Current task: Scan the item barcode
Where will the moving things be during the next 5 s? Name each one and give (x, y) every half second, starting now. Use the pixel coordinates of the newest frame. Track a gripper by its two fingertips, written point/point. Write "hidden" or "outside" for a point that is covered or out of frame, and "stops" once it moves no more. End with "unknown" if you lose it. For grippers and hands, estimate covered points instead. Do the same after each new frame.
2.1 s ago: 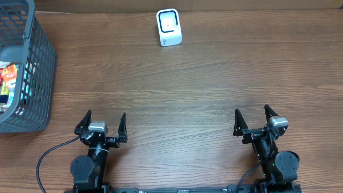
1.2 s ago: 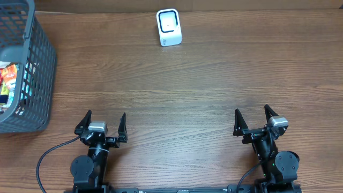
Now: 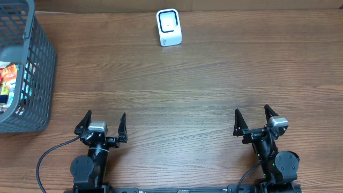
robot's left gripper: (93, 112)/(122, 114) (92, 112)/(121, 114) (83, 106)/(116, 107) (35, 139)/(87, 133) outside/(50, 132) (20, 50)/(84, 69) (75, 89)/(113, 104) (42, 104)/(81, 93) outside/(19, 50) outside outside

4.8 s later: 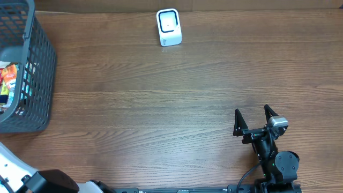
teal and orange snack packet: (13, 83) (13, 83) (13, 83) (13, 83) (13, 83) (14, 83) (16, 76) (22, 59) (28, 42) (77, 63) (137, 92)
robot's left gripper: outside outside/(0, 77) outside/(22, 80) (12, 93)/(34, 82) (19, 87)/(35, 81) (21, 91)/(37, 85) (12, 85)/(25, 79) outside (17, 58)/(34, 50) (93, 73)/(109, 72) (148, 106)/(161, 108)

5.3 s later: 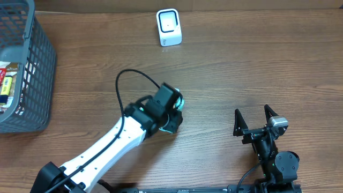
teal and orange snack packet: (173, 110) (172, 112) (175, 113) (178, 113) (182, 110) stops
robot's left gripper: (164, 116)/(176, 119) (162, 118)/(174, 120) (166, 118)/(178, 121) (167, 118)/(179, 120) (175, 112)/(187, 115) (171, 111)/(195, 117) (174, 103)/(200, 110) (171, 88)/(199, 95) (179, 99)/(193, 103) (176, 107)/(188, 110) (175, 109)/(187, 111)

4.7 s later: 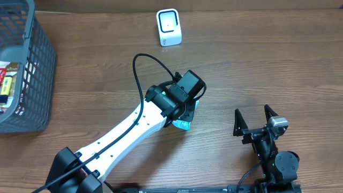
robot's left gripper: (175, 108)/(188, 111) (175, 109)/(187, 111) (176, 109)/(186, 110) (173, 100)/(191, 102) (180, 103)/(189, 105) (183, 107)/(189, 108) (182, 105)/(188, 106) (184, 106)/(189, 107) stops

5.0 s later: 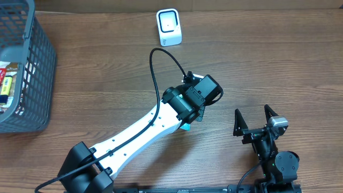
robot's left gripper: (185, 105)/(189, 106) (186, 105)/(190, 105) (185, 105)/(189, 106) (187, 106)/(187, 106) (187, 106)/(187, 106) (182, 101)/(182, 101) (164, 99)/(171, 99) (162, 103)/(178, 104) (169, 107)/(184, 107) (174, 107)/(182, 107) (171, 102)/(174, 103)

